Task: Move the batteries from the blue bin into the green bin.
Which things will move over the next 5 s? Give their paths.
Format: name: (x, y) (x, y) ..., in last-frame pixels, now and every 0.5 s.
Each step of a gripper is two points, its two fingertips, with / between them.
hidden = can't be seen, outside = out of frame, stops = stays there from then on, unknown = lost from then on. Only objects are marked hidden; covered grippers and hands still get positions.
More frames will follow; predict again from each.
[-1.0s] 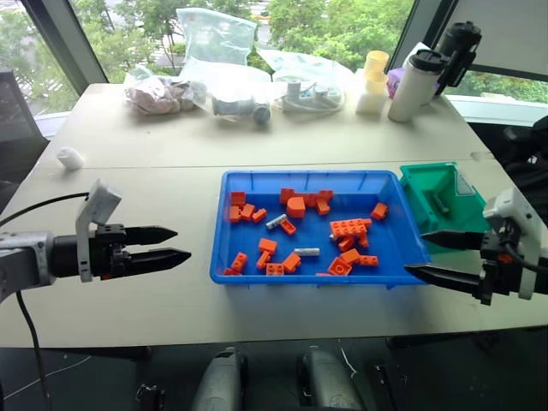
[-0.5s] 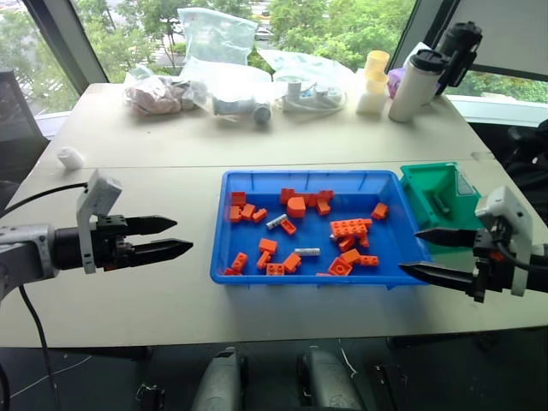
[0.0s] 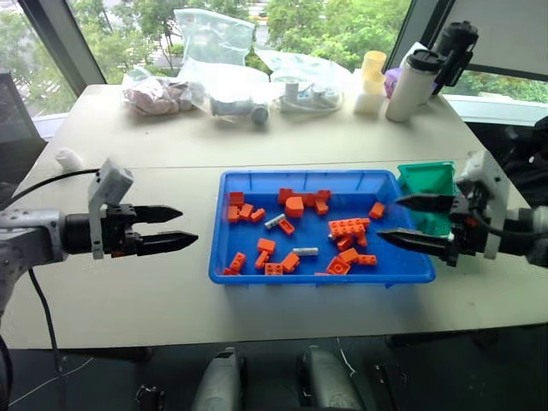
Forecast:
white battery: (276, 222) (276, 222) (276, 222) (274, 220) (315, 146) (447, 168) (455, 212) hidden hidden (456, 221) (456, 221)
white battery: (307, 252) (307, 252) (307, 252) (307, 252) (307, 252) (307, 252) (307, 252) (307, 252) (307, 252) (307, 250) (325, 231)
rounded orange block: (295, 206) (295, 206) hidden hidden (308, 209) stops
small orange brick: (288, 226) (288, 226) (288, 226) (299, 229) stops
left gripper: (183, 213)/(199, 237) (194, 205)/(201, 236) (200, 212)/(211, 242) (204, 210)/(218, 238) (218, 194)/(231, 223) (258, 189)/(271, 218) (253, 191)/(266, 220) (239, 197)/(248, 230) (229, 214)/(237, 252) (229, 208)/(240, 244) (234, 201)/(245, 236)
right gripper: (394, 201)/(376, 233) (274, 176)/(263, 209) (274, 199)/(269, 230) (274, 215)/(272, 223) (315, 144)/(312, 152) (446, 159)/(441, 167) (460, 171)/(447, 186) (379, 174)/(358, 201) (329, 217)/(317, 250) (310, 226)/(304, 255) (328, 227)/(325, 235)

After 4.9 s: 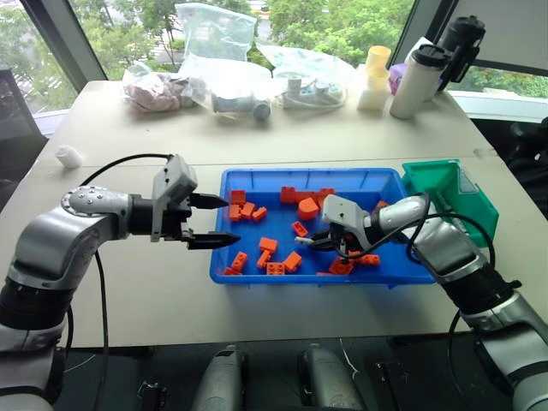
white battery: (307, 241) (398, 188) (442, 192) (445, 212) hidden hidden hidden (441, 212) (441, 212) hidden hidden
long orange brick: hidden (348, 228) (348, 228) (348, 228) (348, 228) (348, 228) (345, 218) (359, 189) (351, 201) stops
small orange brick: hidden (347, 243) (347, 243) (347, 243) (348, 244) (353, 246) (365, 248) stops
left gripper: (230, 204)/(241, 238) (250, 192)/(260, 227) (258, 188)/(268, 224) (253, 192)/(261, 228) (248, 200)/(255, 238) (247, 202)/(256, 240) (245, 202)/(255, 240) (246, 201)/(255, 239) stops
right gripper: (309, 237)/(307, 246) (402, 188)/(397, 194) (454, 177)/(442, 188) (417, 169)/(398, 195) (361, 191)/(348, 225) (351, 207)/(339, 237) (354, 209)/(345, 229) (366, 185)/(355, 201) (362, 179)/(349, 212) (346, 206)/(340, 244) (336, 219)/(335, 235)

